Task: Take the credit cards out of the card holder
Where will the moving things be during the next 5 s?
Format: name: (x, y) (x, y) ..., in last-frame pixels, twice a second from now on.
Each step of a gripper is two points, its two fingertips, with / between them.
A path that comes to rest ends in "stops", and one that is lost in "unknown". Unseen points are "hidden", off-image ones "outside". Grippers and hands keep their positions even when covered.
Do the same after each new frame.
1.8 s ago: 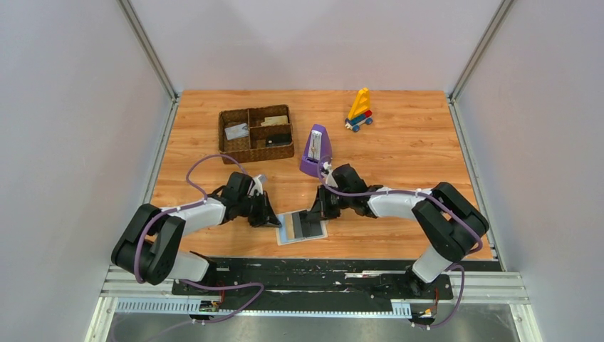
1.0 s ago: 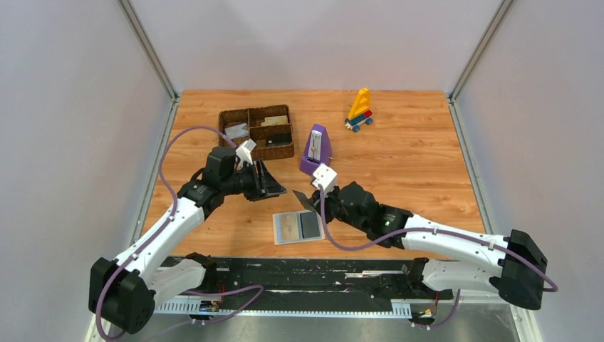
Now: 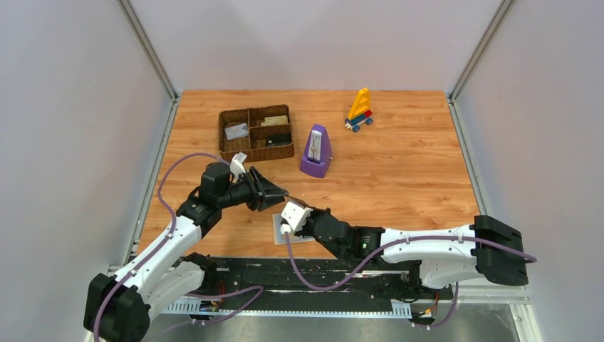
black credit card: (296, 200) (300, 200) (297, 201) (288, 188) (281, 162) (274, 136) (274, 134) (277, 134) (279, 135) stops
robot's left gripper: (284, 198)/(288, 191) (289, 196)/(289, 196) (288, 195)/(288, 195) (280, 185)/(280, 185) (261, 139)/(261, 139) (264, 127)/(264, 127) (268, 127)/(268, 127) (270, 127)/(270, 127) (271, 127)/(271, 127) (272, 131)/(272, 131) (269, 134)/(272, 132)
robot's right gripper: (299, 205)/(299, 205) (296, 211)/(299, 206) (313, 214)/(325, 199) (314, 221)/(328, 203) (310, 223)/(329, 200) (309, 218)/(330, 196) (310, 211)/(332, 190) stops

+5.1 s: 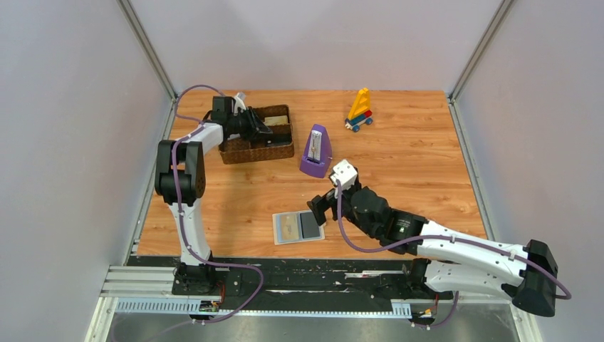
robot's left gripper: (268, 134)/(272, 131) (263, 132)/(268, 129) (265, 169)/(270, 166) (281, 209)/(286, 207) (292, 218)/(296, 216) (296, 222)/(300, 220) (297, 224)/(301, 222) stops
robot's right gripper: (309, 202)/(332, 184) (303, 206)/(326, 196) (307, 218)/(315, 216) (310, 223)/(317, 222) stops

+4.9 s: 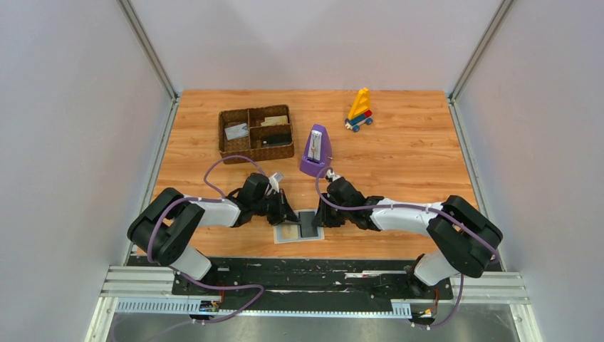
black credit card: (308, 224) (308, 224) (306, 223) (300, 223) (291, 218) (290, 214) (292, 211) (294, 210) (295, 205) (305, 200) (310, 203)
robot's left gripper: (301, 222)/(301, 222) (301, 222)/(301, 222) (298, 221)/(298, 221) (293, 222)/(293, 222) (284, 215)/(284, 215) (284, 211)/(284, 211) (286, 207)/(286, 207) (285, 205)/(285, 205) (279, 194)/(284, 192) (278, 195)/(283, 194) (288, 193)/(293, 193)
robot's right gripper: (313, 224)/(315, 224) (313, 224)/(315, 224) (313, 223)/(314, 223) (313, 223)/(315, 223) (315, 216)/(318, 215) (300, 231)/(305, 217) (294, 231)/(299, 211) (297, 214)/(297, 214) (302, 209)/(302, 209) (313, 198)/(313, 198) (318, 207)/(318, 207)

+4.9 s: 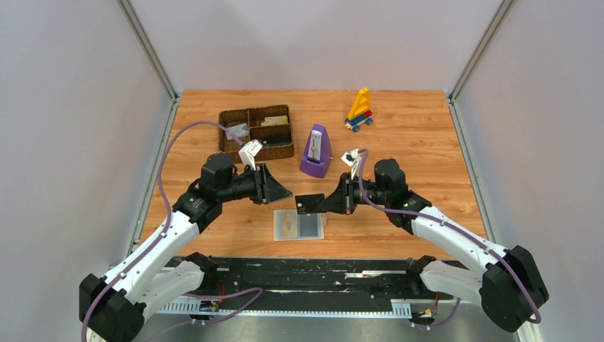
black credit card: (310, 204) (310, 198) (309, 192) (298, 174) (273, 130) (276, 134) (278, 138) stops
robot's left gripper: (287, 192)/(292, 193) (293, 194)/(297, 194) (298, 192)/(298, 192) (286, 173)/(286, 173) (265, 125)/(265, 125) (271, 130)/(271, 130) (274, 133)/(274, 133) (275, 135)/(276, 134) (273, 136)/(275, 134) (271, 135)/(275, 133) (267, 137)/(273, 134)
robot's right gripper: (318, 206)/(318, 206) (317, 202)/(317, 202) (318, 198)/(318, 198) (323, 195)/(332, 189) (327, 195)/(340, 189) (327, 191)/(341, 185) stops

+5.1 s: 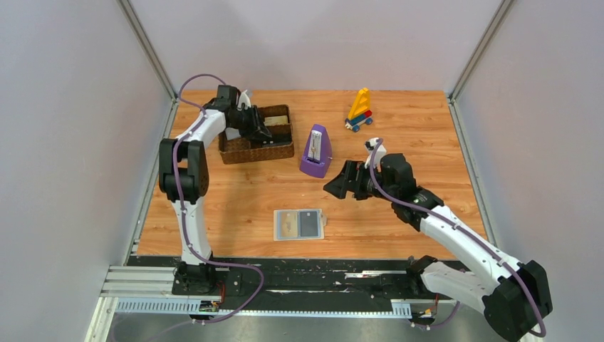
robot's left gripper: (266, 137)/(272, 135) (254, 152)/(261, 150) (243, 178)/(252, 177) (245, 179)/(254, 178) (245, 180)/(254, 178) (250, 183)/(258, 181) (257, 194)/(263, 191) (268, 202)/(272, 200) (281, 214)/(283, 212) (284, 217)/(286, 216) (286, 218)/(288, 217)
robot's right gripper: (324, 187)/(343, 186) (302, 199)/(324, 201) (283, 217)/(304, 217) (281, 224)/(301, 223) (280, 225)/(299, 223) (283, 225)/(298, 223) (283, 224)/(298, 223) (284, 223)/(297, 222) stops

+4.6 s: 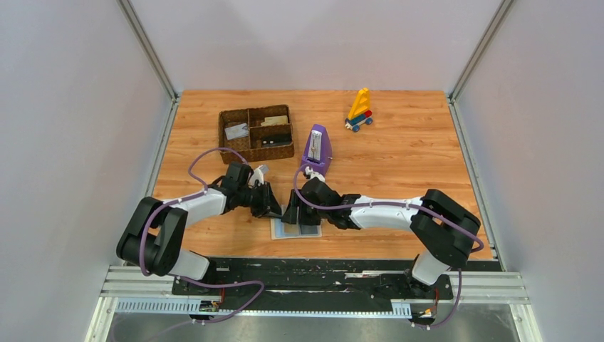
gold credit card: (292, 223) (295, 222) (298, 220) (302, 221) (306, 223) (306, 223) (305, 223) (305, 223) (301, 220) (296, 216) (294, 207)
robot's left gripper: (284, 217)/(286, 216) (288, 217)/(290, 216) (294, 220)/(296, 219) (298, 222)/(300, 220) (294, 220)/(298, 219) (294, 222)/(298, 220) (296, 219)/(300, 217) (296, 221)/(300, 219) (300, 220)/(300, 220) (294, 218)/(294, 218) (289, 200)/(289, 200)
robot's right gripper: (283, 219)/(296, 220) (283, 219)/(299, 220) (289, 217)/(300, 218) (305, 217)/(310, 218) (311, 214)/(314, 214) (310, 216)/(313, 217) (309, 220)/(312, 220) (309, 220)/(312, 220) (309, 219)/(312, 220) (311, 218)/(314, 219) (310, 210)/(313, 209)

